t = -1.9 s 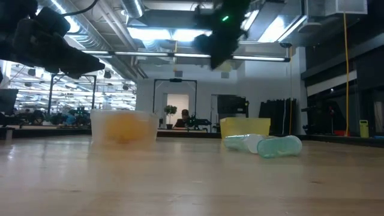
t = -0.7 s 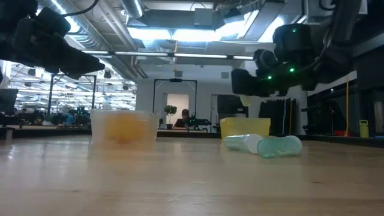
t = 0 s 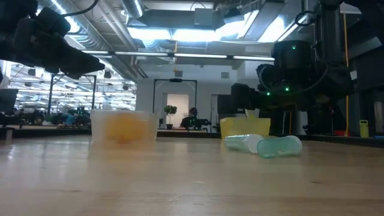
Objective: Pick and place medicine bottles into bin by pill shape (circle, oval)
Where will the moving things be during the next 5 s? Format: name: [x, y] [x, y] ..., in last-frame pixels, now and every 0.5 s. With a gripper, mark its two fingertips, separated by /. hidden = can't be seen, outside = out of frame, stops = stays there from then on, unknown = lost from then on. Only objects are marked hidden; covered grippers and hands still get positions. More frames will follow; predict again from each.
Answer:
yellow pill bottle with white cap: [250, 113] [248, 124] [247, 136] [247, 136] [247, 136] [247, 136] hidden [247, 136] stops
green pill bottle with white cap: [242, 143] [242, 143] [242, 143] [242, 143] [242, 143] [241, 143] [235, 140] [236, 129] [244, 109] [246, 118] [245, 130]
robot's right gripper: [242, 104]/[249, 105] [239, 105]/[249, 106] [235, 88]/[247, 91] [229, 78]/[237, 90] [243, 97]/[257, 106] [236, 135]/[248, 137] [235, 153]/[246, 152] [233, 128]/[239, 127] [240, 96]/[245, 94] [244, 109]/[254, 107] [237, 104]/[246, 104]

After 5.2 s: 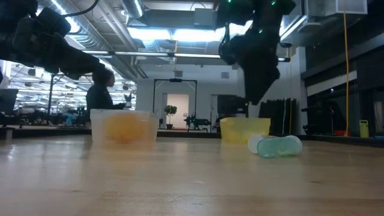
yellow pill bottle with white cap: [268, 145] [268, 145] [267, 145] [261, 144] [248, 143] [238, 131] [237, 105] [243, 104] [241, 128] stops
green pill bottle with white cap: [280, 147] [280, 147] [284, 147] [293, 148] [298, 149] [296, 148] [296, 148] [296, 148] [296, 148] [298, 148] [300, 149]
robot's right gripper: [248, 102]/[254, 106] [283, 125]/[281, 127] [281, 127]/[274, 126] [275, 148]/[268, 144] [266, 158]/[260, 153] [246, 148]/[246, 146] [246, 105]/[250, 103] [247, 104]/[254, 102] [240, 99]/[246, 103] [283, 114]/[279, 120] [302, 152]/[293, 153]

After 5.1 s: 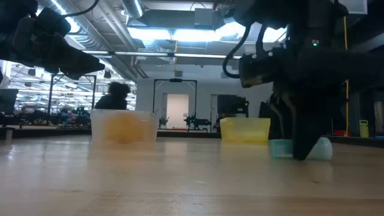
green pill bottle with white cap: [301, 149] [279, 133] [258, 116] [245, 125] stops
robot's right gripper: [300, 163]/[292, 160] [245, 117]/[246, 115] [244, 103]/[248, 101] [234, 106]/[243, 103] [214, 76]/[220, 78] [212, 82]/[208, 88] [273, 79]/[265, 88] [311, 62]/[297, 72] [318, 46]/[303, 57] stops

